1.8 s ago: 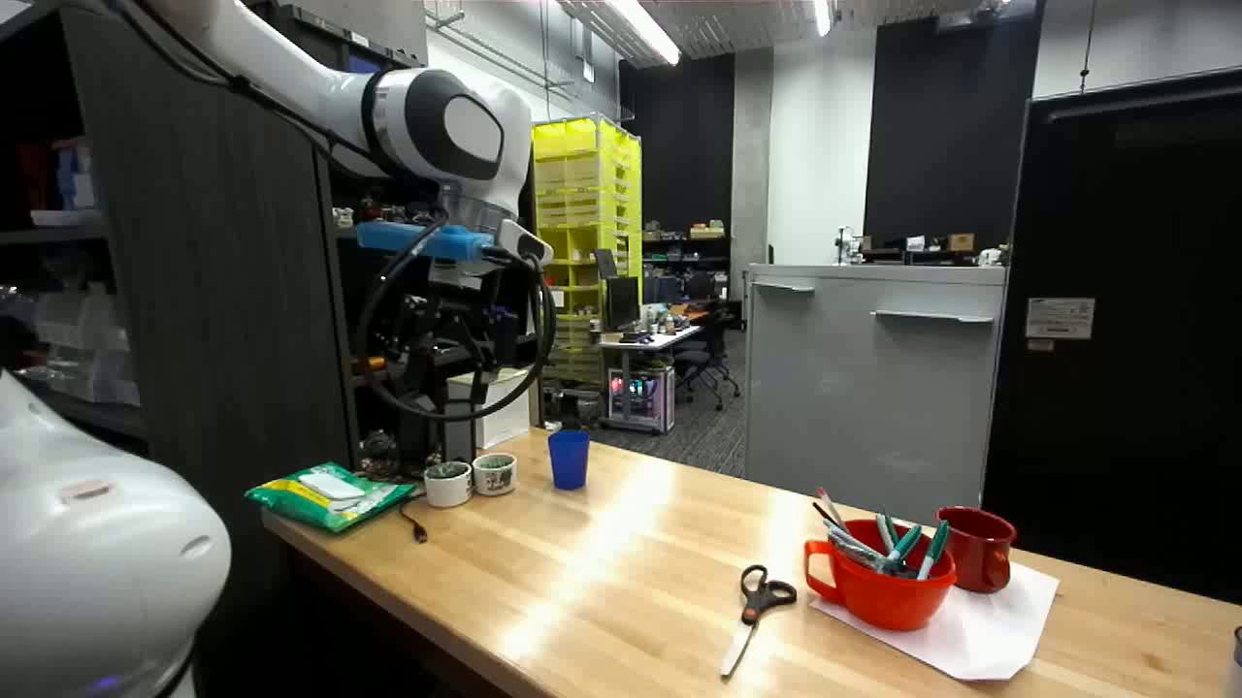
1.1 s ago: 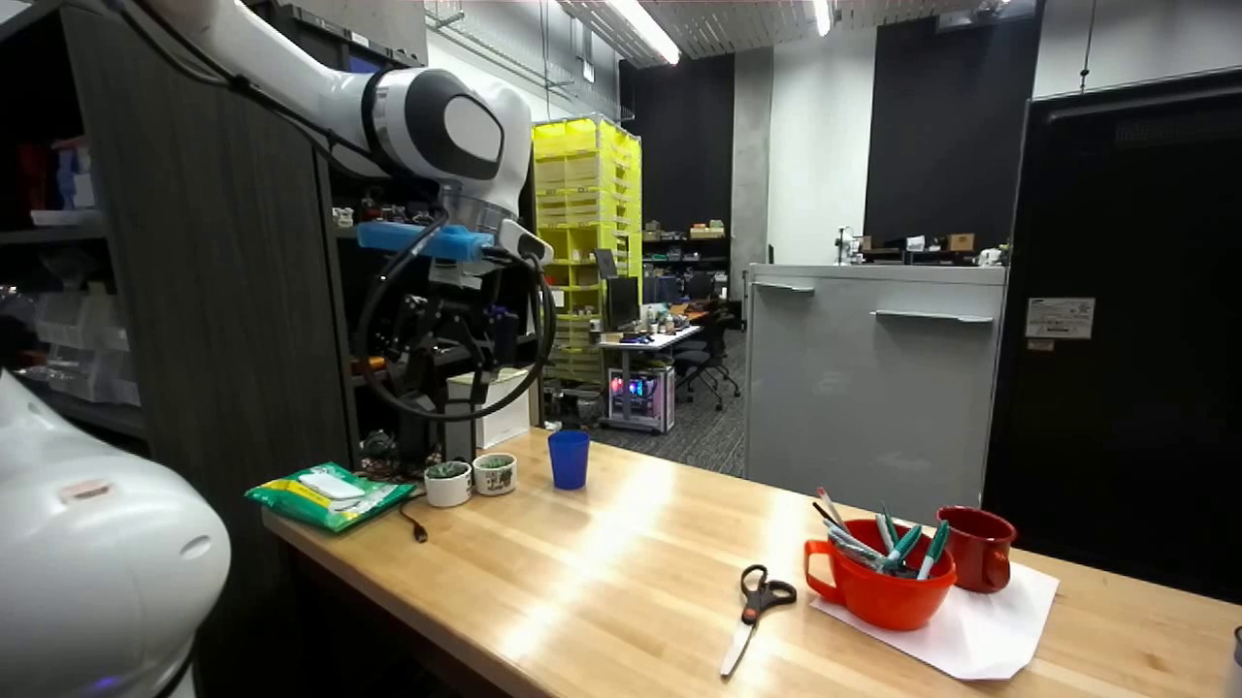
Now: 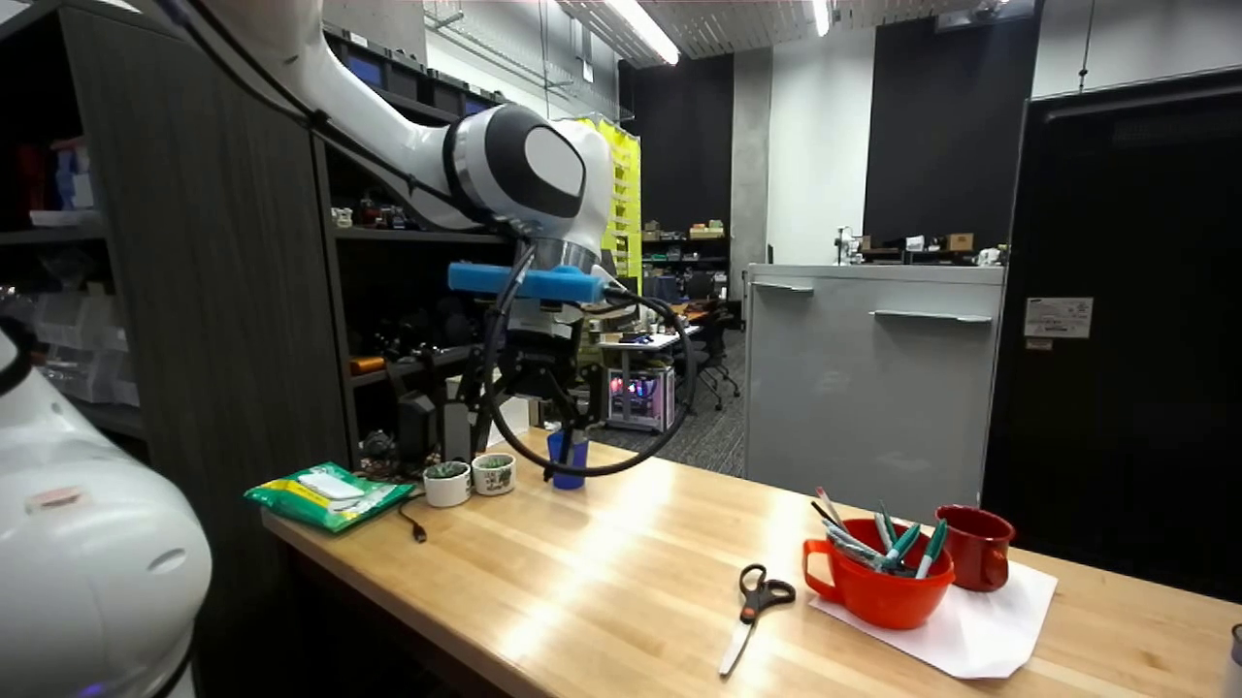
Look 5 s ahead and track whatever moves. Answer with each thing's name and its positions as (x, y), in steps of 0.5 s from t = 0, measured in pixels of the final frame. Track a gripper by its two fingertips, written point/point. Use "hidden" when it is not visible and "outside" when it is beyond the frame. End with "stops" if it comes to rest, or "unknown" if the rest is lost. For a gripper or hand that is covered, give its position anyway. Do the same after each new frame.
gripper: (563, 471)/(483, 456) (562, 472)/(483, 457) (613, 490)/(549, 466) (708, 507)/(648, 484) (709, 510)/(649, 487) (722, 522)/(661, 499) (760, 549)/(698, 525) (783, 572)/(721, 547) (790, 581)/(729, 557) (792, 589)/(730, 565) (787, 589)/(724, 567)

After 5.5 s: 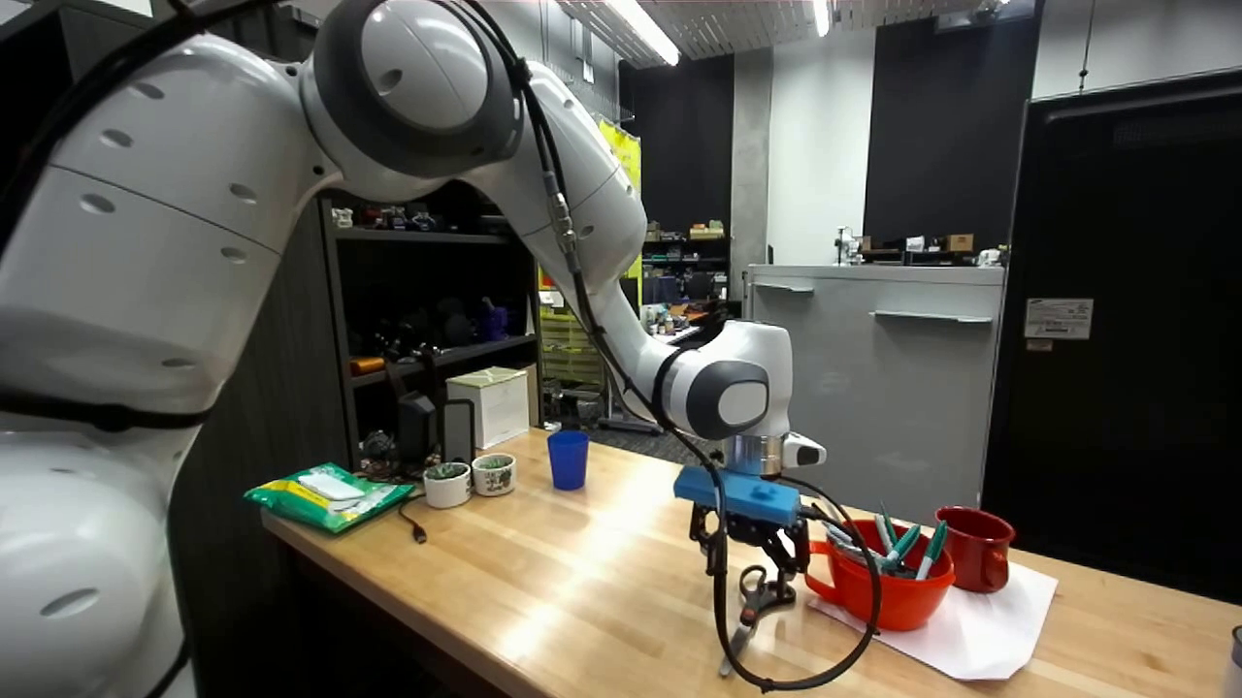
black-handled scissors: (755, 611) (755, 611) (755, 611) (755, 611) (755, 611) (751, 603) (744, 591) (714, 547) (662, 515) (634, 508) (622, 508)
gripper: (778, 596)/(715, 575) (773, 599)/(709, 579) (784, 604)/(718, 583) (790, 625)/(722, 600) (779, 634)/(722, 612) (758, 624)/(741, 617) (755, 618)/(740, 612) (724, 553)/(710, 550) (669, 520)/(656, 517) (631, 512)/(620, 509) (620, 514)/(609, 510)

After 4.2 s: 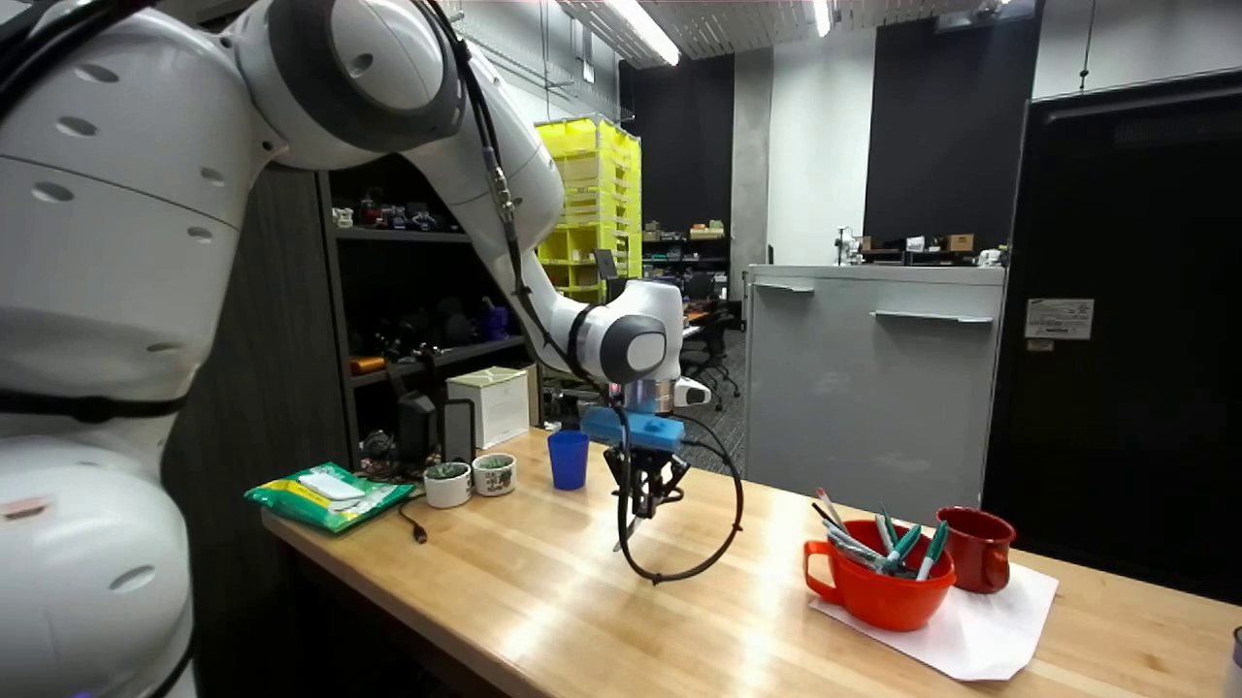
gripper: (651, 516)/(639, 513) (623, 512)/(613, 508) (619, 518)/(609, 514) (625, 521)/(610, 516) (640, 515)/(601, 506) (635, 497)/(587, 488) (628, 495)/(578, 485) (624, 500)/(575, 490) (600, 509)/(551, 499) (588, 516)/(544, 506) (574, 521)/(558, 517)

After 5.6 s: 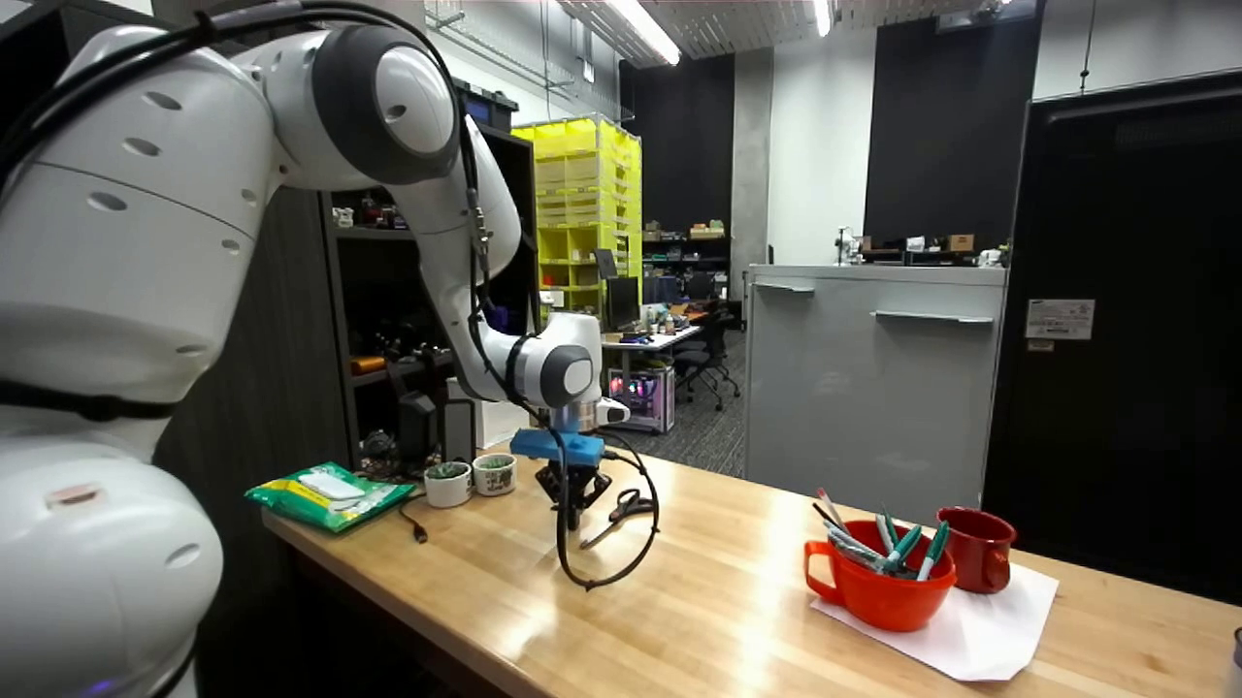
gripper: (574, 526)/(573, 526) (579, 522)/(578, 522) (579, 522)/(579, 522) (581, 523)/(581, 523) (585, 529)/(584, 529) (588, 537)/(588, 536) (591, 540)/(591, 540) stops

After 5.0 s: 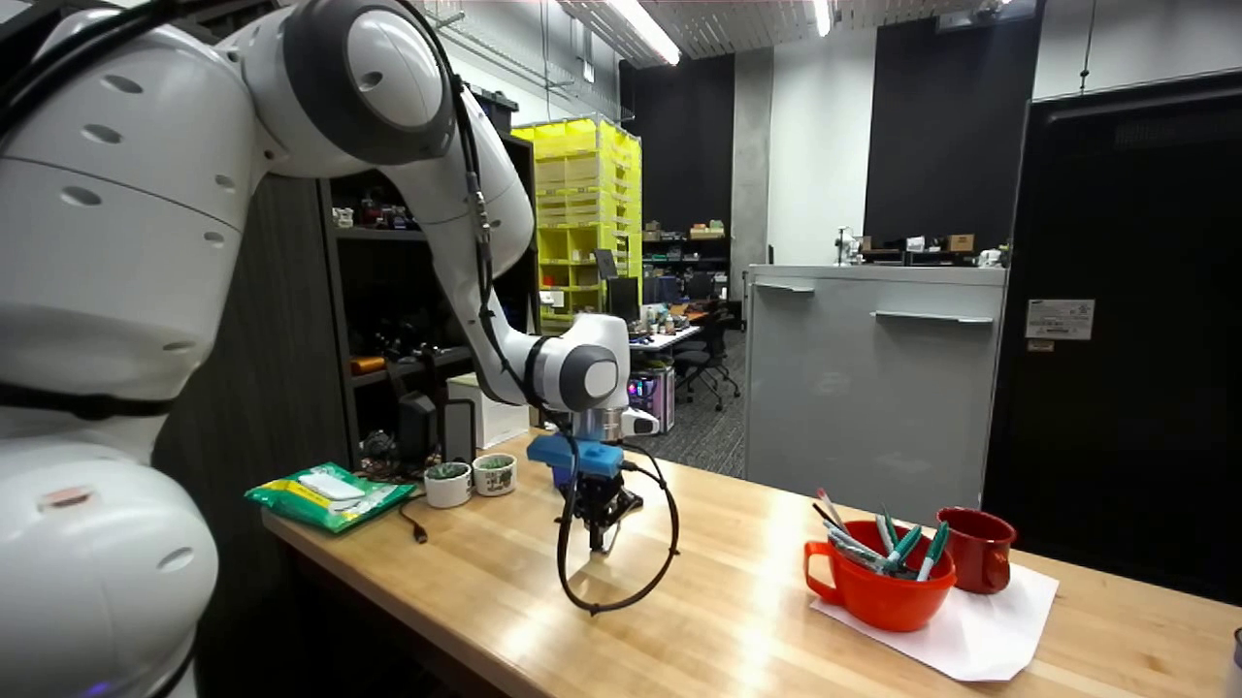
gripper: (597, 546)/(597, 546) (600, 547)/(599, 547) (603, 547)/(585, 542) (574, 539)/(564, 537) (572, 539)/(572, 539) (584, 541)/(583, 541) (592, 543)/(591, 543) (592, 543)/(591, 543) (600, 541)/(599, 541) (608, 542)/(607, 542) (617, 540)/(617, 540)

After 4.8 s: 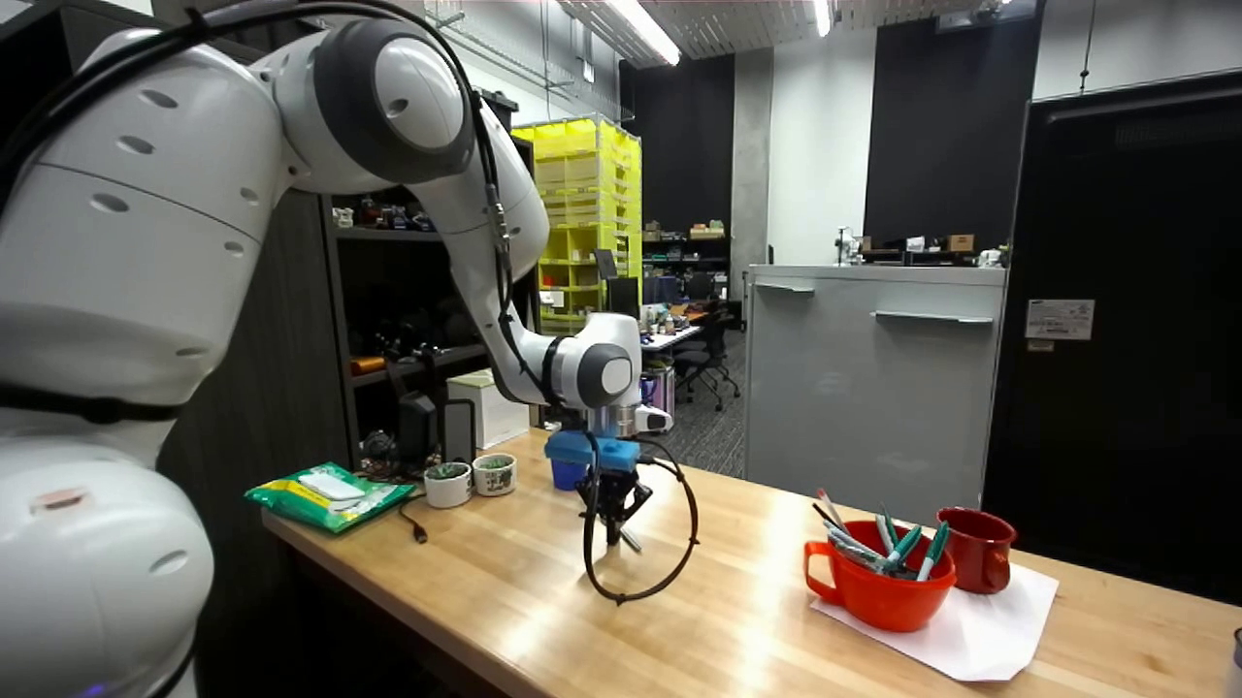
gripper: (614, 540)/(614, 540) (620, 540)/(620, 540) (630, 542)/(630, 542) (637, 543)/(637, 543) (642, 541)/(642, 541) (646, 538)/(646, 537) (651, 533)/(651, 533) (656, 530)/(655, 530) (658, 526)/(658, 526) (659, 520)/(658, 520) (658, 515)/(657, 515)

